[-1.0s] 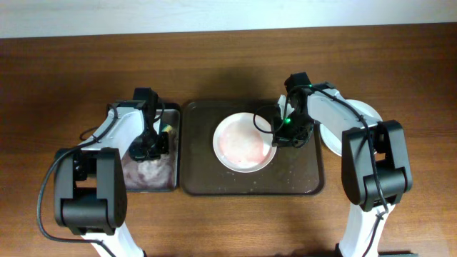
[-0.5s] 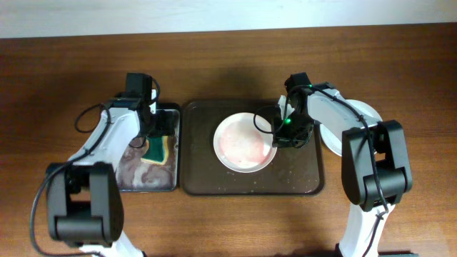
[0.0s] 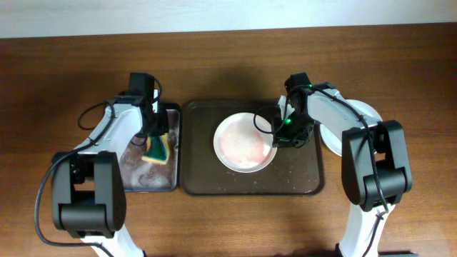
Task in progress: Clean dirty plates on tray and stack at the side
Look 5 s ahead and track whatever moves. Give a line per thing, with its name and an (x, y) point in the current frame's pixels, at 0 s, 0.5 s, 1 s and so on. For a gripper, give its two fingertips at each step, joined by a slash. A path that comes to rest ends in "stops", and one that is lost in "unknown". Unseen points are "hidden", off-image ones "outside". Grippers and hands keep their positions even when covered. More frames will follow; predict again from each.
white plate with pink smear: (245, 142) (246, 142) (260, 124) (273, 106) (288, 101) (310, 105) (350, 128) stops
robot's left gripper: (153, 131)/(160, 130) (139, 141)/(173, 138) (140, 141)/(173, 137) (140, 141)/(173, 137) (140, 140)/(173, 136) (140, 140)/(173, 136) (140, 141)/(173, 137) (139, 163)/(174, 157) (124, 175)/(163, 175) stops
robot's right gripper: (275, 147)/(276, 147) (276, 146)/(276, 146) (328, 116)/(328, 116) (313, 106)/(313, 106) (325, 90)/(325, 90) (360, 109)/(360, 109) (351, 122)/(375, 137) (312, 146)/(349, 147) (326, 168)/(366, 166) (324, 150)/(364, 144) (317, 158)/(354, 153)

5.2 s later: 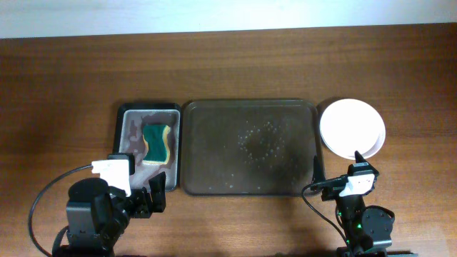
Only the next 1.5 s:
robot's left gripper: (124, 175)/(164, 175) (111, 153)/(154, 155) (121, 162)/(161, 164) (121, 162)/(161, 164)

